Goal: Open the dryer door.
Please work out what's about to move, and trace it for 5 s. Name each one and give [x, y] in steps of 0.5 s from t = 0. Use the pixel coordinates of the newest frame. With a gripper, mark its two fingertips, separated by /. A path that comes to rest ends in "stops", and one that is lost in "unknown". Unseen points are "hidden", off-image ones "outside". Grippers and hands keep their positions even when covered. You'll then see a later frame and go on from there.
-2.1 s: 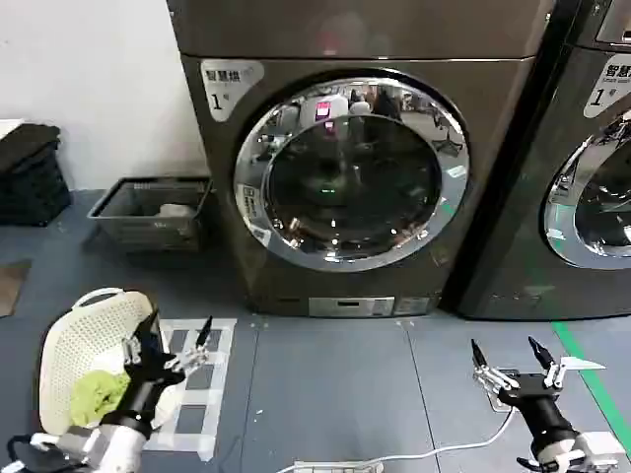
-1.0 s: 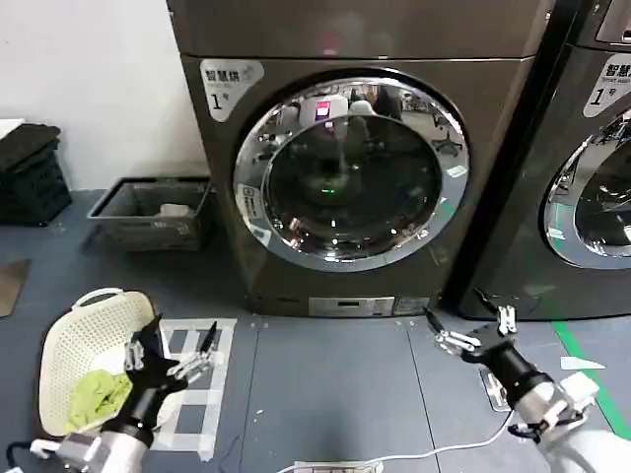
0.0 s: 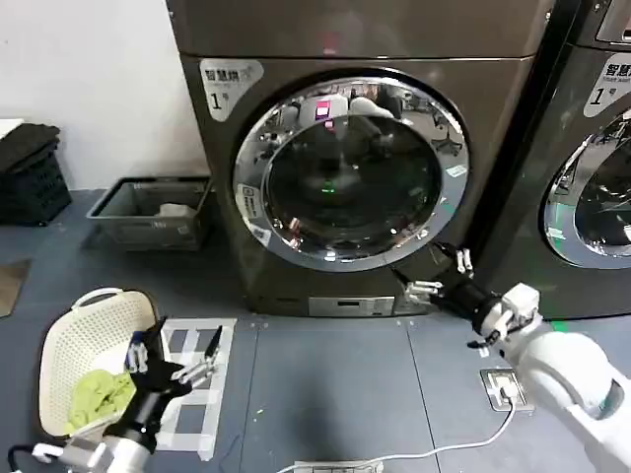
right gripper: [389, 266]/[432, 241] [366, 252]/[407, 225] [343, 238]/[382, 209] [323, 228]/[361, 197] [310, 224]/[349, 194] [300, 220]/[339, 190] [289, 218]/[328, 187] [278, 218]/[317, 185] [265, 217]/[303, 184] [252, 216]/[288, 184] [240, 216]/[274, 186]

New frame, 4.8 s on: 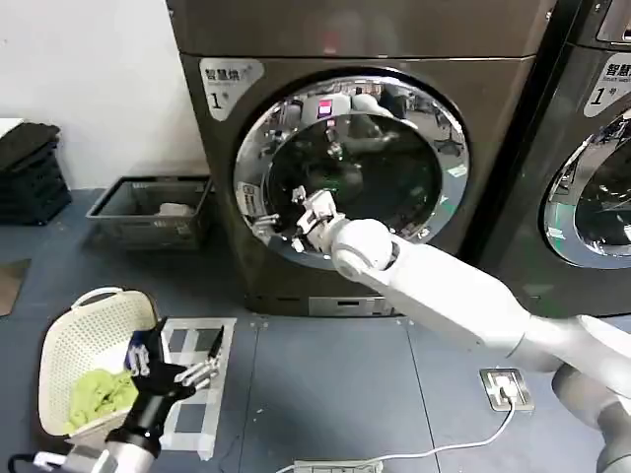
round glass dryer door with chrome rim: [352, 173] [352, 173] [352, 173] [350, 173] [348, 172] [344, 176] [340, 182] [340, 189] [348, 199] [356, 208] [368, 227]
left gripper: [168, 316]/[223, 325] [166, 315]/[222, 324] [166, 315]/[222, 324] [166, 318]/[223, 326] [168, 318]/[223, 326] [169, 317]/[224, 326] [169, 317]/[225, 325] [169, 314]/[225, 321] [169, 304]/[225, 314] [169, 295]/[224, 306] [177, 285]/[230, 295]
right gripper: [244, 216]/[277, 185] [236, 216]/[268, 186] [229, 218]/[261, 188] [225, 219]/[257, 191] [222, 223]/[254, 195] [221, 237]/[251, 203] [221, 258]/[249, 214] [229, 279]/[253, 227] [248, 302]/[267, 243] [267, 325]/[280, 259] [303, 362]/[302, 284]

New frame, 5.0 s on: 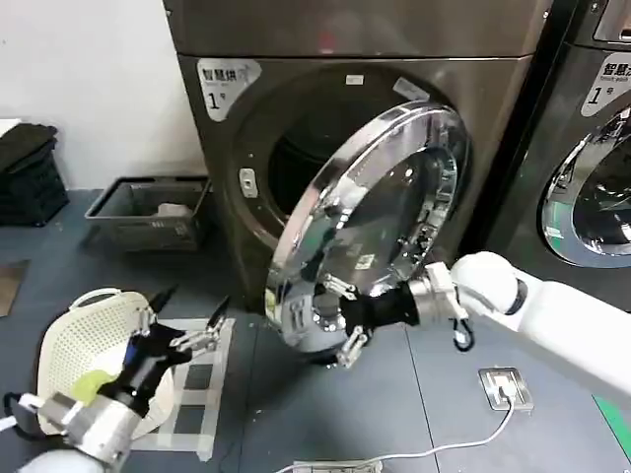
round glass dryer door with chrome rim: [368, 227] [383, 239] [400, 251] [419, 260] [436, 267] [453, 273] [469, 279] [495, 283] [523, 286] [541, 288] [556, 286]
left gripper: [177, 285]/[230, 295] [198, 267]/[243, 287] [232, 253]/[271, 280] [285, 252]/[320, 287] [322, 258]/[355, 297] [354, 264]/[386, 308] [386, 271]/[418, 319] [417, 270]/[446, 321] [445, 266]/[469, 320] [463, 256]/[482, 314] [482, 247]/[504, 306]
right gripper: [303, 362]/[302, 284] [335, 395]/[324, 302] [374, 418]/[350, 317] [415, 415]/[392, 321] outside outside outside outside outside outside outside

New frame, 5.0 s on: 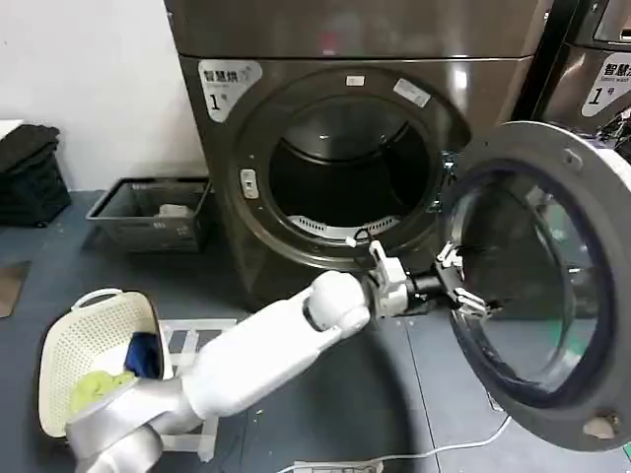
round glass dryer door with chrome rim: [556, 286] [578, 269] [581, 252] [579, 241] stops
left gripper: [482, 247]/[504, 306] [510, 241]/[542, 288] [509, 238]/[536, 283] [483, 235]/[514, 274] [506, 239]/[541, 284] [426, 230]/[456, 260] [246, 226]/[287, 235] [185, 276]/[222, 283] [141, 319]/[175, 323] [123, 352]/[156, 353] [106, 386]/[138, 383]

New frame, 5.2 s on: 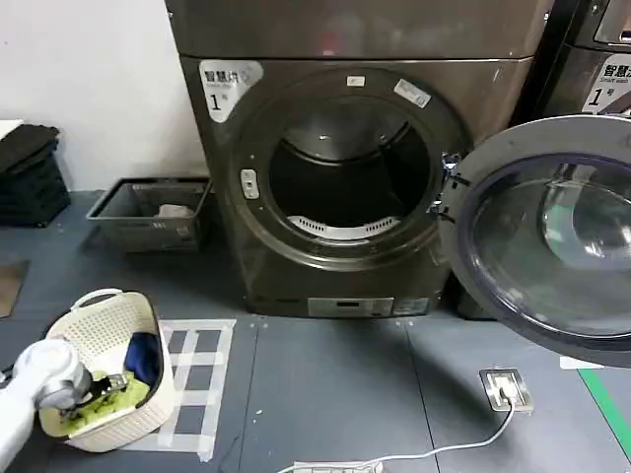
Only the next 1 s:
left gripper: [99, 399]/[130, 395] [96, 391]/[126, 387] [93, 382]/[122, 379]

